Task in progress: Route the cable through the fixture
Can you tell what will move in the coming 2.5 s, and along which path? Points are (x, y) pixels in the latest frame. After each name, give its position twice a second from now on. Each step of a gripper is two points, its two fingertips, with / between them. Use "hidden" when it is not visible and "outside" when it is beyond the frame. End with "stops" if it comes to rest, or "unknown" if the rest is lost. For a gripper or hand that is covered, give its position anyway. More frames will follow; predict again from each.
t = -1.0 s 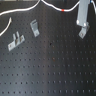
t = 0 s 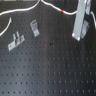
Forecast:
white cable with red and blue tape: (73, 13) (74, 13) (75, 12) (75, 11) (75, 10) (75, 10)
robot gripper: (89, 15)/(90, 13) (87, 19)/(88, 18) (83, 20)/(84, 19) (80, 21)/(82, 20) (79, 22)/(81, 21) (77, 23)/(79, 21)

